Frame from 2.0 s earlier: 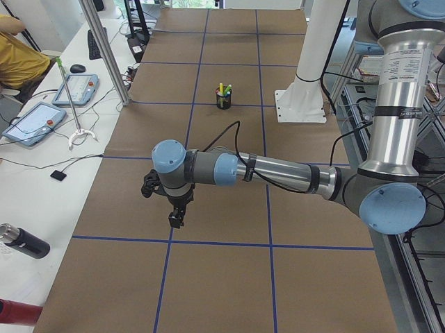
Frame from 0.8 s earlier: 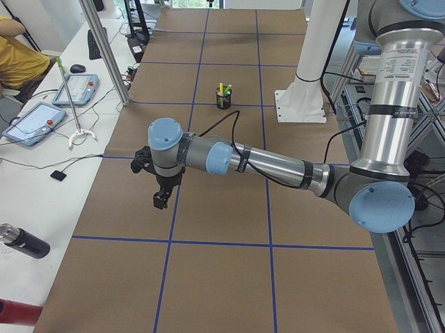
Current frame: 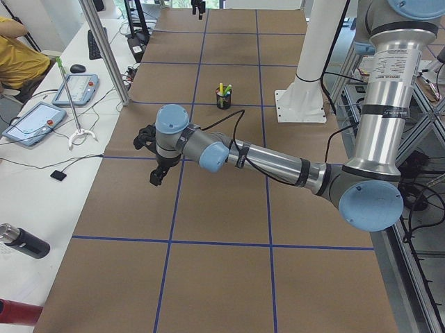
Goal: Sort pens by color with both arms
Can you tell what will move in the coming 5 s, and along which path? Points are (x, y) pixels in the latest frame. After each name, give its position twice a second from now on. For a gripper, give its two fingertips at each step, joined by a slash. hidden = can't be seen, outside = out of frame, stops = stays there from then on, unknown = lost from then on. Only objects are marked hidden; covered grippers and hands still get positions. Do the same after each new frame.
robot's left gripper: (158, 183)/(173, 165) (159, 163)/(172, 146) (161, 155)/(173, 138) stops
robot's right gripper: (200, 20)/(194, 15) (204, 36)/(198, 32) (210, 55)/(204, 50) (218, 70)/(213, 64) (222, 79)/(218, 71) (223, 85)/(223, 78) (223, 92)/(226, 86) (227, 93)/(230, 87) (230, 96)/(233, 89) stops

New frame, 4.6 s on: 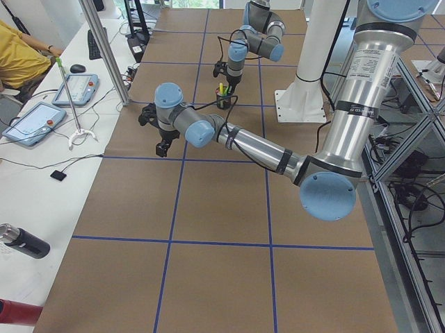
blue marker: (224, 98) (224, 98) (224, 98) (224, 97) (225, 92) (225, 87) (224, 83) (210, 81) (196, 79) (182, 78) (177, 86)
robot's right gripper: (230, 96)/(232, 92) (229, 95)/(231, 91) (229, 95)/(231, 91) (229, 95)/(230, 91) (229, 95)/(230, 92) (230, 91)/(230, 89) (232, 75)/(232, 73) (223, 63)/(224, 60) (210, 66)/(210, 63) (188, 77)/(188, 74) (175, 80)/(176, 78)

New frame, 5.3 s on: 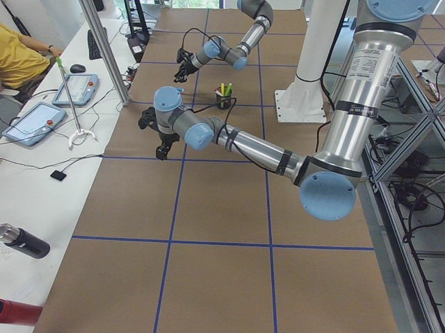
robot's left gripper: (165, 158)/(176, 141) (164, 157)/(176, 141) (170, 148)/(177, 131) (187, 118)/(188, 102) (200, 95)/(200, 82) (204, 90)/(204, 79) (211, 93)/(211, 84) (216, 94)/(216, 88) (217, 94)/(217, 90) (217, 93)/(217, 90) (217, 89)/(217, 87)
robot's right gripper: (175, 81)/(175, 78) (175, 84)/(177, 73) (177, 83)/(178, 74) (180, 73)/(183, 64) (188, 63)/(189, 54) (193, 58)/(193, 49) stops

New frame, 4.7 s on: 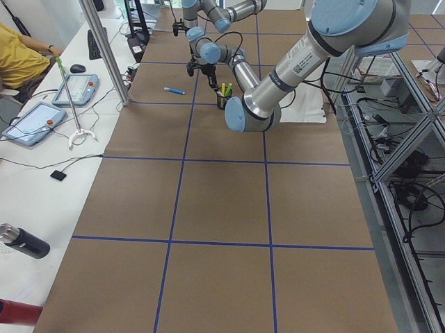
white marker with red cap: (221, 96) (217, 87) (212, 77) (200, 72) (178, 73) (168, 79) (168, 89) (173, 95) (175, 98) stops
robot's left gripper: (217, 91)/(217, 89) (216, 84)/(216, 82) (210, 72)/(210, 69) (199, 64)/(200, 61) (179, 66)/(180, 64) (163, 74)/(163, 71) (165, 84)/(165, 81) (170, 88)/(171, 85) (170, 91)/(172, 81) (170, 91)/(173, 77) (173, 92)/(177, 78)

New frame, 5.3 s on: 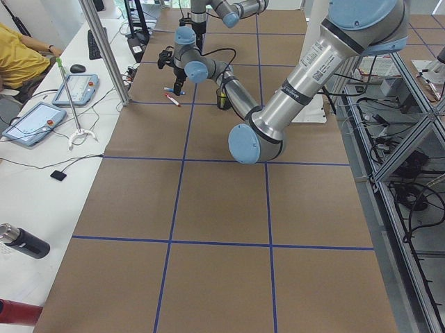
robot's left gripper: (177, 95)/(183, 81) (180, 103)/(188, 89) (181, 107)/(188, 93) stops
robot's right gripper: (200, 57)/(201, 50) (213, 69)/(216, 62) (223, 84)/(227, 78) (227, 87)/(229, 84) (225, 87)/(226, 84) (225, 86)/(226, 84) (225, 86)/(226, 84) (226, 84)/(226, 84) (225, 85)/(228, 81) (227, 88)/(229, 83) (229, 89)/(230, 86)

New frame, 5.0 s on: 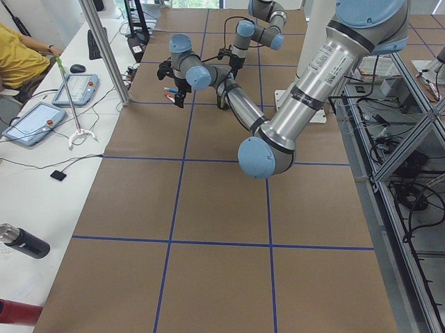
green marker: (225, 93) hidden hidden hidden hidden hidden hidden hidden hidden (165, 106) (165, 106)
robot's left gripper: (181, 107)/(189, 93) (181, 107)/(189, 93) (181, 107)/(189, 93) (181, 107)/(189, 93) (181, 109)/(189, 95) (176, 114)/(186, 101) (170, 124)/(182, 110) stops
robot's right gripper: (229, 89)/(230, 86) (229, 88)/(230, 86) (229, 84)/(230, 83) (228, 70)/(229, 69) (215, 62)/(216, 61) (195, 67)/(196, 66) (174, 80)/(175, 79) (164, 90)/(165, 88) (166, 96)/(167, 94) (166, 99)/(170, 92) (166, 100)/(172, 91)

